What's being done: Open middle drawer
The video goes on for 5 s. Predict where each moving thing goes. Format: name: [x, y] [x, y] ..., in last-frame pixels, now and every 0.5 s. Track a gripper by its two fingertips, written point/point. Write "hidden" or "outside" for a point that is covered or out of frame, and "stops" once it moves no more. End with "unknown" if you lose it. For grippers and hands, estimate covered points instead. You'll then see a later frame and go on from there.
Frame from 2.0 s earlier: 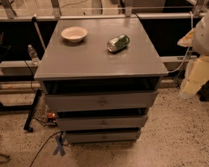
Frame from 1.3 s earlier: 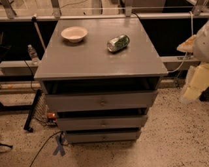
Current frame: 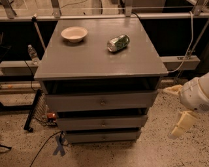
robot gripper: [164, 90]/[172, 137] [160, 99]/[167, 144] [160, 101]/[165, 145] [158, 105]/[163, 147] [153, 110]/[158, 149] [150, 114]/[153, 151] [147, 115]/[152, 151] [137, 115]/[142, 150] [133, 115]/[137, 148] [129, 115]/[134, 147] [126, 115]/[130, 146]

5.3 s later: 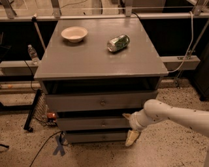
gray wooden drawer: [102, 120] [102, 120] [102, 120] [102, 120] [102, 120] [102, 121] [102, 122] [102, 123] [102, 124] [102, 125] [102, 126]
robot gripper: [123, 114]/[128, 145] [122, 113]/[125, 143] [120, 111]/[122, 140] [119, 110]/[121, 139] [118, 113]/[119, 133] [117, 114]/[118, 127] [117, 115]/[117, 125] [117, 117]/[117, 126] [118, 118]/[117, 127] [117, 121]/[118, 132] [118, 123]/[118, 133]

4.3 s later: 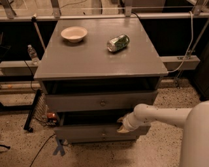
gray wooden drawer: [102, 125] [102, 126] [102, 128] [102, 130] [102, 133] [102, 134] [103, 135] [103, 136] [103, 138] stops
robot gripper: [117, 121]/[118, 131] [118, 122]/[118, 133] [118, 126]/[118, 137] [119, 130]/[119, 141] [120, 137]/[120, 148] [120, 139]/[121, 150] [121, 140]/[121, 152] [122, 142]/[122, 154] [123, 145]/[122, 158] [123, 145]/[123, 161] [123, 145]/[123, 164]

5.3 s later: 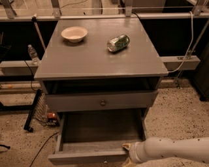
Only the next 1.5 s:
robot gripper: [123, 145]/[123, 166] [124, 139]/[128, 166] [128, 130]/[133, 166] [136, 125]/[139, 162]

